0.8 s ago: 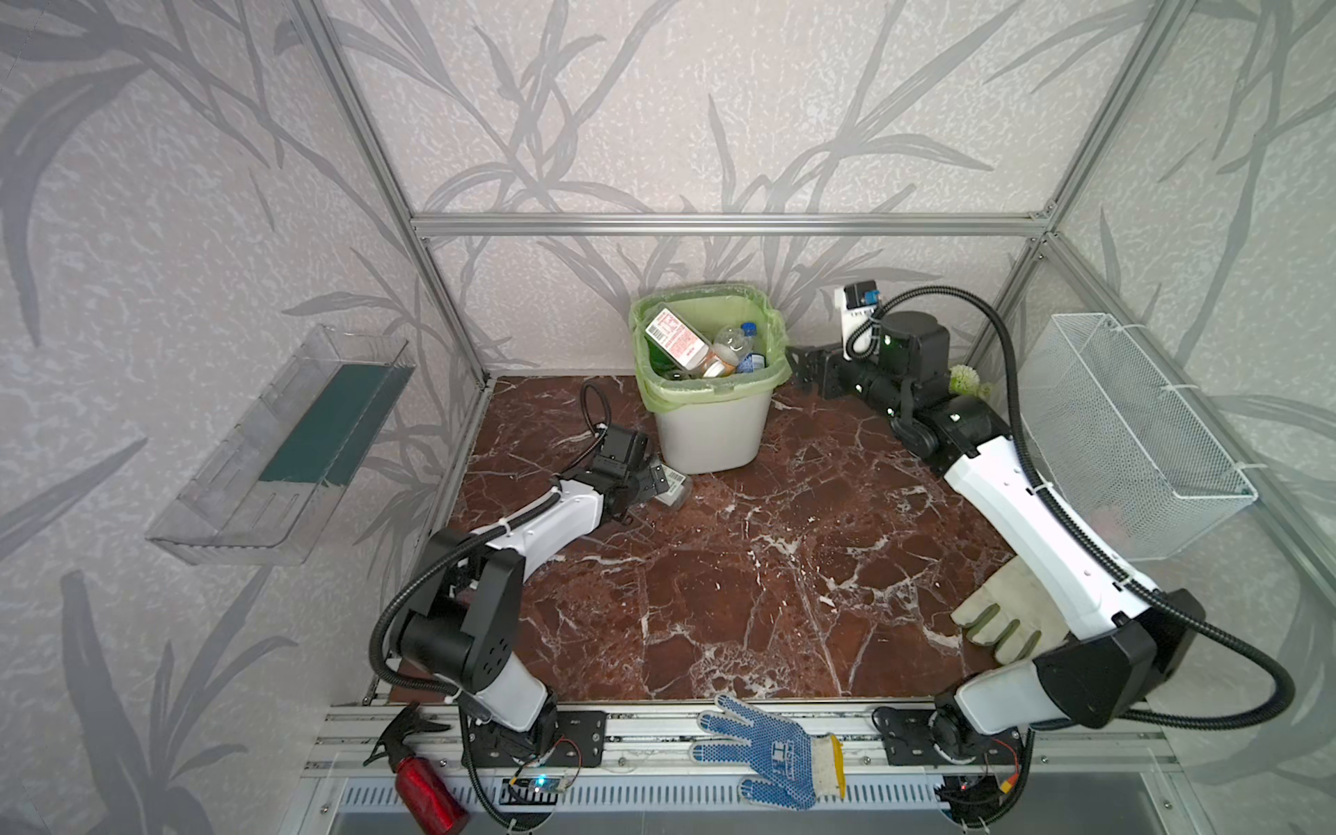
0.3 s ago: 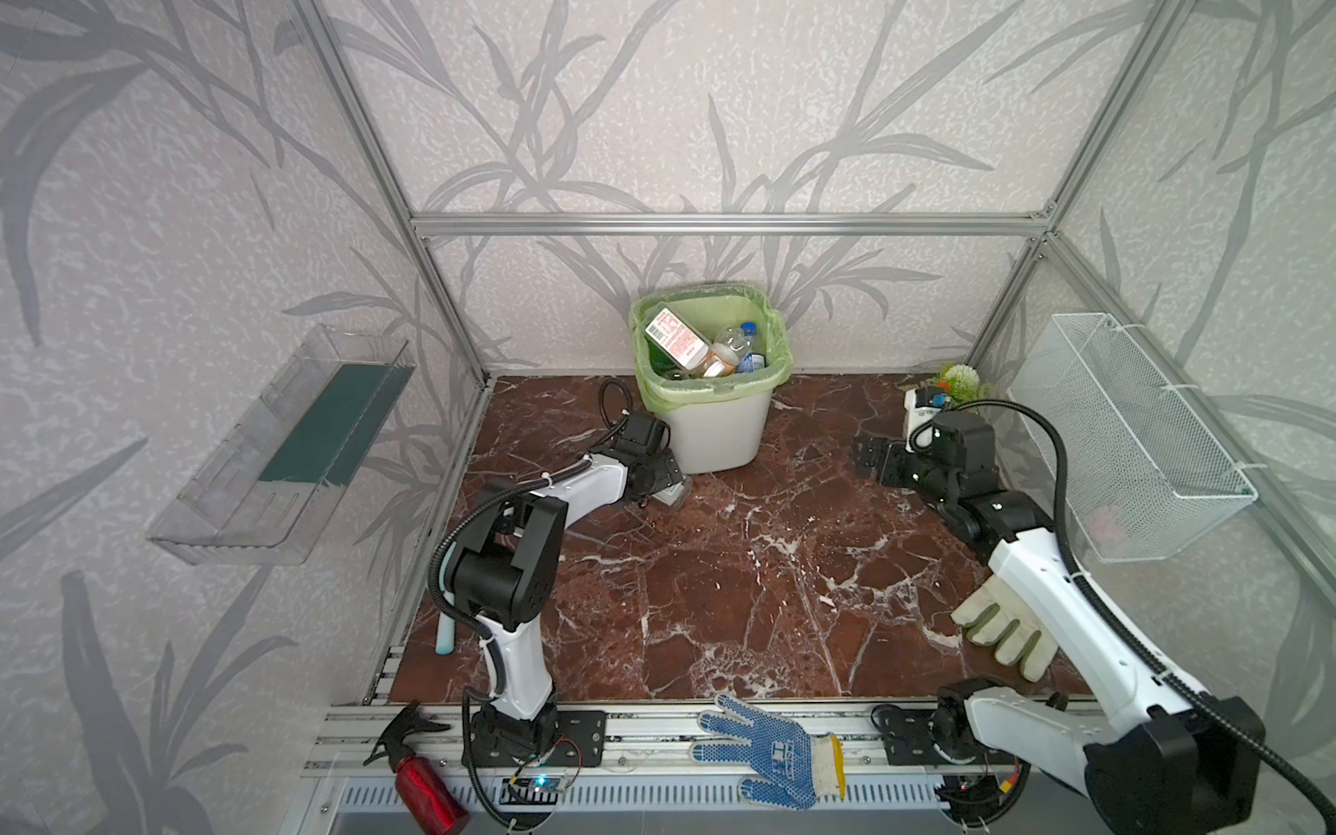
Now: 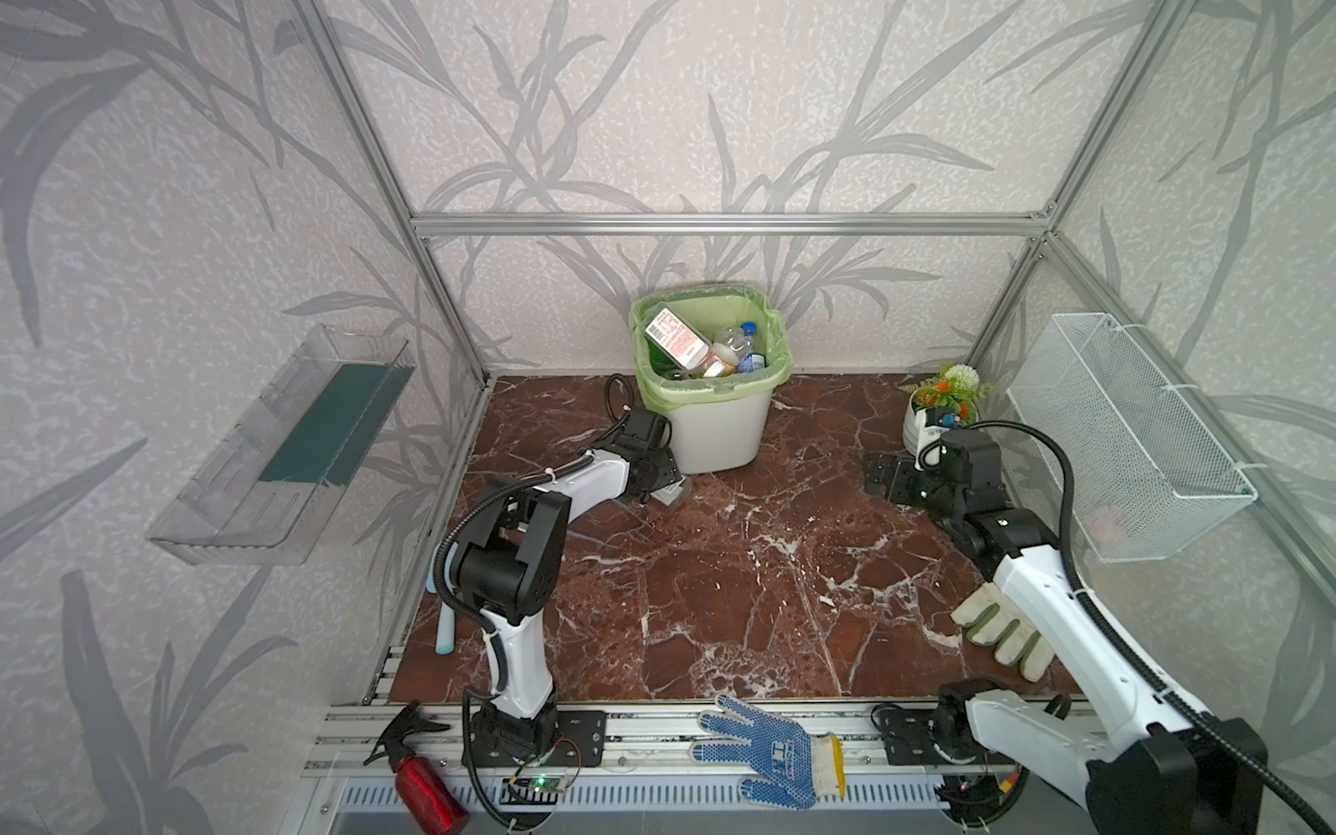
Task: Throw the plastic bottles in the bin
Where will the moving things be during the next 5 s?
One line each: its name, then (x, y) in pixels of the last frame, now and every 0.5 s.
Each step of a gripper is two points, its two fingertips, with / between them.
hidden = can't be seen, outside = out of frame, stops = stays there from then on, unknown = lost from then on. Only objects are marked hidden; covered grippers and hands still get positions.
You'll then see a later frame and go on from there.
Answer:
clear plastic bottle with green label: (660, 482) (666, 499) (697, 529) (708, 536) (706, 533) (706, 534) (710, 530) (720, 420) (797, 230) (728, 292) (706, 313)
robot's left gripper: (637, 486)/(670, 472) (645, 510)/(674, 499) (686, 541)/(718, 532) (630, 531)/(679, 514) (552, 548)/(602, 522) (549, 563)/(599, 539) (551, 564)/(601, 539) (565, 567)/(614, 545) (583, 558)/(630, 538) stops
robot's right gripper: (863, 460)/(914, 467) (853, 478)/(900, 488) (844, 497)/(887, 510) (783, 508)/(835, 508) (713, 534)/(762, 519) (689, 547)/(733, 529) (695, 548)/(724, 533) (709, 452)/(742, 431) (755, 254)/(796, 237) (717, 324)/(770, 303) (790, 265)/(859, 248)

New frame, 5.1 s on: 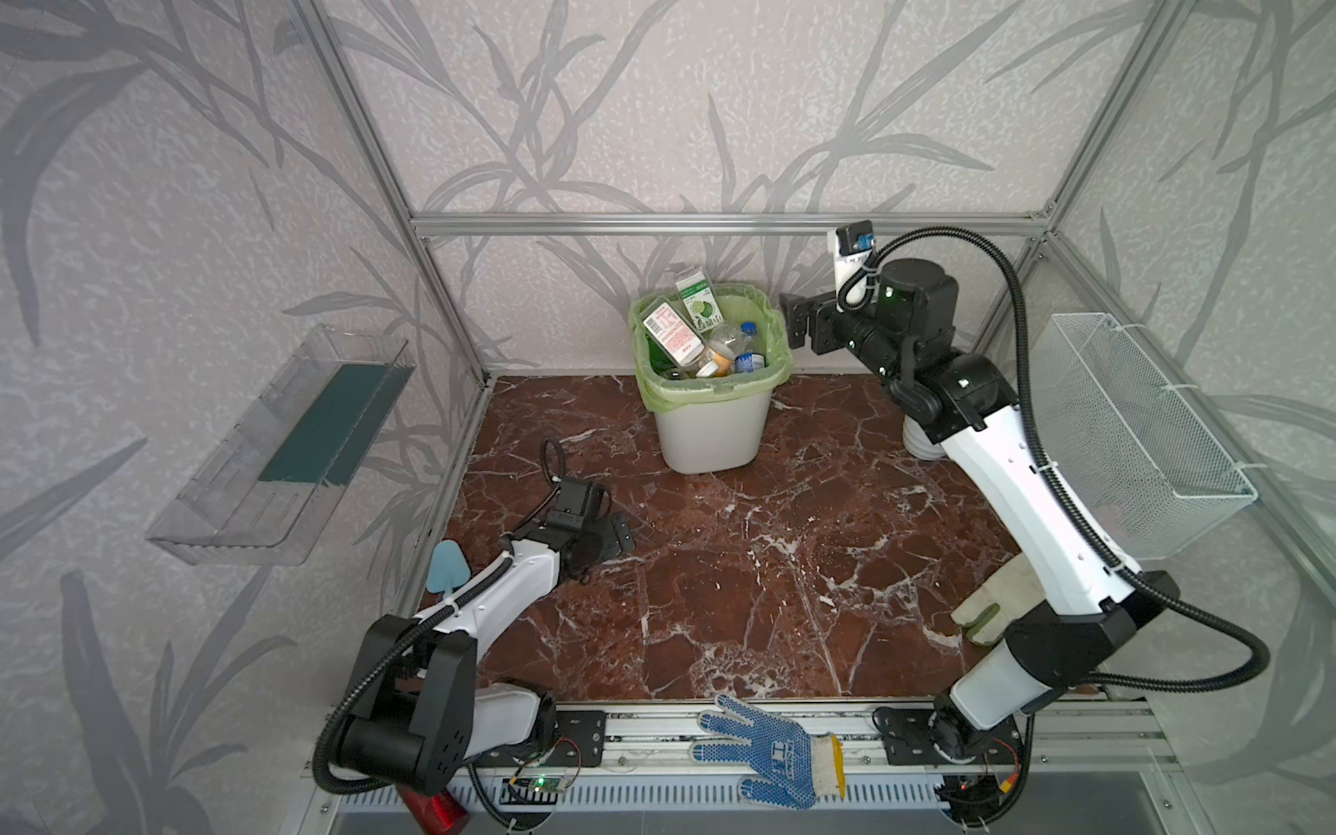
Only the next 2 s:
robot's left gripper: (577, 555)/(624, 534) (543, 534)/(595, 517) (507, 509)/(561, 491) (511, 508)/(562, 496) (512, 495)/(563, 483)
robot's right gripper: (784, 294)/(848, 278) (865, 486)/(920, 480) (855, 501)/(906, 495) (861, 485)/(914, 482) (861, 485)/(913, 482)

